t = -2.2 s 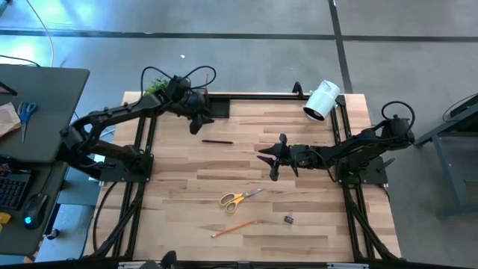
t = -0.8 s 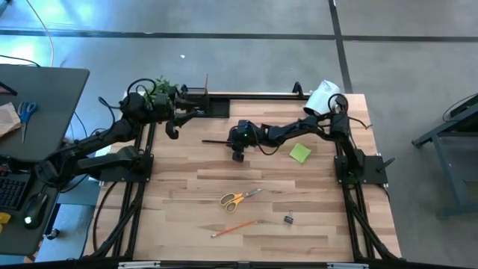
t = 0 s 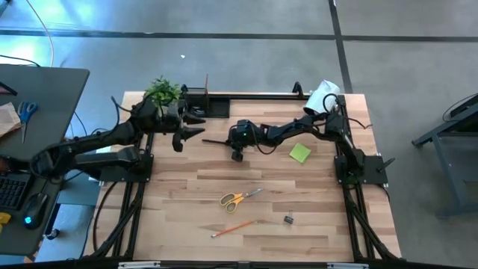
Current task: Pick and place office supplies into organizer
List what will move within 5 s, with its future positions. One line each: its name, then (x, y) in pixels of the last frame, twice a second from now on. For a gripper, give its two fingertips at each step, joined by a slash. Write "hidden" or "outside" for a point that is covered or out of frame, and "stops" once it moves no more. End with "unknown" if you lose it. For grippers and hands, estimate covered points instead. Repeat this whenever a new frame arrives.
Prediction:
black pen: (217, 142) (221, 147) (243, 126) (252, 129) (241, 139) (240, 138) (239, 136) (237, 129) (228, 108) hidden hidden
robot's left gripper: (205, 122)/(205, 129) (204, 120)/(204, 128) (200, 121)/(199, 129) (220, 121)/(219, 129) (235, 132)/(233, 141) (239, 134)/(238, 141) (240, 136)/(240, 137) (243, 134)/(243, 134) (224, 103)/(225, 103) (200, 82)/(200, 82) (198, 85)/(199, 86)
robot's right gripper: (227, 147)/(227, 146) (230, 149)/(230, 148) (252, 131)/(252, 130) (258, 134)/(258, 133) (249, 144)/(249, 143) (247, 143)/(247, 142) (246, 142)/(247, 140) (247, 143)/(247, 142) (249, 147)/(249, 146) (249, 149)/(249, 148) (249, 152)/(249, 151)

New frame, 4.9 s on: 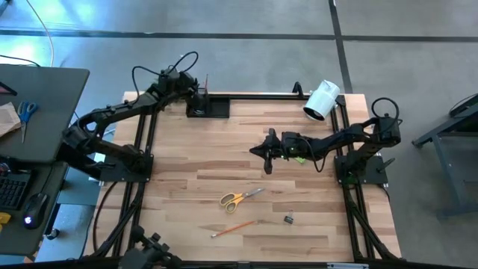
robot's left gripper: (198, 84)/(198, 84) (196, 85)/(201, 88) (197, 81)/(202, 86) (212, 97)/(214, 105) (218, 114)/(218, 123) (218, 159)/(215, 168) (211, 185)/(210, 195) (213, 190)/(212, 200) stops
robot's right gripper: (249, 151)/(249, 151) (249, 151)/(249, 151) (249, 153)/(249, 153) (245, 170)/(245, 169) (239, 182)/(239, 181) (240, 208)/(239, 207) (242, 228)/(242, 227) (244, 227)/(244, 225) (243, 226)/(243, 220) stops

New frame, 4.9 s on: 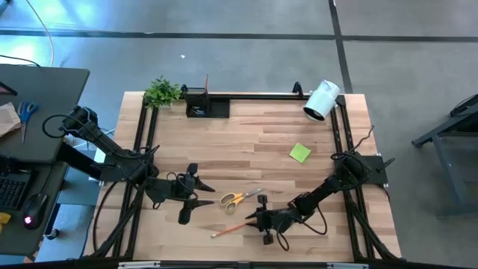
orange pencil: (234, 229) (234, 229) (232, 226) (231, 223) (231, 223) (236, 222) (244, 220) (247, 222) stops
robot's left gripper: (215, 192)/(214, 202) (215, 192)/(214, 202) (215, 192)/(214, 202) (215, 192)/(214, 202) (215, 192)/(214, 202) (211, 202)/(207, 213) (210, 196)/(209, 207) (229, 207)/(226, 219) (240, 221)/(236, 234) (248, 224)/(245, 237) (248, 227)/(248, 228)
robot's right gripper: (246, 224)/(245, 220) (246, 226)/(246, 221) (243, 225)/(242, 221) (240, 223)/(239, 221) (239, 222)/(239, 222) (243, 222)/(243, 222) (262, 218)/(262, 217) (265, 223)/(265, 223) stops

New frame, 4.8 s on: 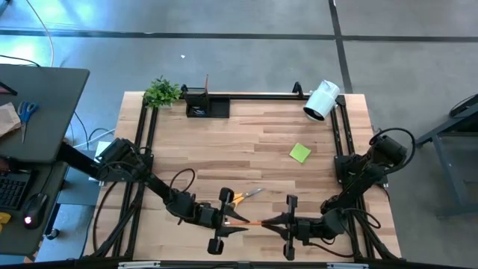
orange pencil: (249, 223) (246, 223) (243, 222) (237, 218) (226, 191) (219, 146) (205, 100) (194, 78) (194, 81) (198, 88) (201, 94)
robot's left gripper: (249, 224)/(247, 230) (249, 225)/(249, 225) (249, 227)/(249, 227) (251, 218)/(251, 218) (237, 195)/(237, 195) (235, 146)/(235, 146) (207, 102)/(207, 102) (195, 74)/(196, 74) (197, 78)/(197, 78) (196, 80)/(201, 84) (210, 92)/(212, 98)
robot's right gripper: (263, 224)/(263, 223) (259, 223)/(259, 222) (253, 218)/(253, 218) (253, 215)/(253, 215) (252, 212)/(252, 212) (246, 192)/(246, 192) (236, 163)/(236, 163) (232, 146)/(232, 146) (231, 148)/(231, 148) (231, 150)/(231, 150) (247, 173)/(247, 173)

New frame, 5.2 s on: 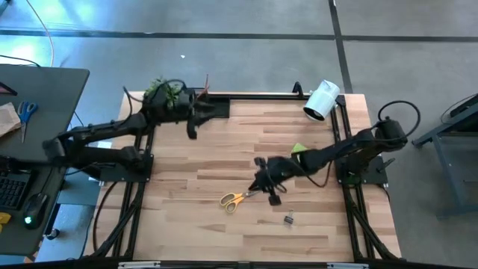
black binder clip: (289, 219) (289, 219) (289, 219) hidden hidden hidden hidden hidden hidden (213, 143) hidden
robot's left gripper: (216, 106)/(217, 113) (201, 123)/(201, 128) (200, 124)/(201, 129) (200, 123)/(200, 128) (200, 125)/(201, 129) (203, 130)/(203, 134) (203, 130)/(203, 134) (203, 130)/(203, 134) (200, 126)/(200, 131) (189, 131)/(188, 136) (189, 124)/(190, 128)
robot's right gripper: (249, 190)/(249, 189) (235, 196)/(234, 191) (245, 205)/(243, 200) (287, 217)/(284, 212) (291, 225)/(281, 216) (295, 225)/(284, 218) (293, 223)/(285, 218) (285, 220)/(278, 216) (239, 198)/(236, 192) (209, 149)/(208, 142) (206, 127)/(206, 120)

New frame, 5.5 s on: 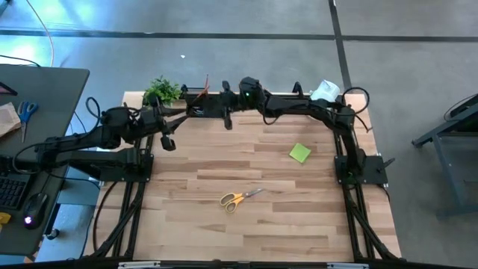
robot's left gripper: (187, 110)/(189, 115) (187, 108)/(188, 113) (185, 106)/(187, 111) (183, 104)/(185, 109) (183, 104)/(185, 109) (185, 105)/(187, 110) (185, 104)/(187, 109) (187, 98)/(189, 102) (205, 115)/(207, 118) stops
robot's right gripper: (206, 111)/(206, 105) (195, 102)/(196, 96) (198, 101)/(198, 96) (198, 102)/(199, 93) (216, 109)/(216, 100) (218, 131)/(217, 126) (209, 113)/(209, 112) (214, 113)/(214, 113) (237, 121)/(237, 121) (244, 132)/(244, 132) (242, 131)/(242, 131)

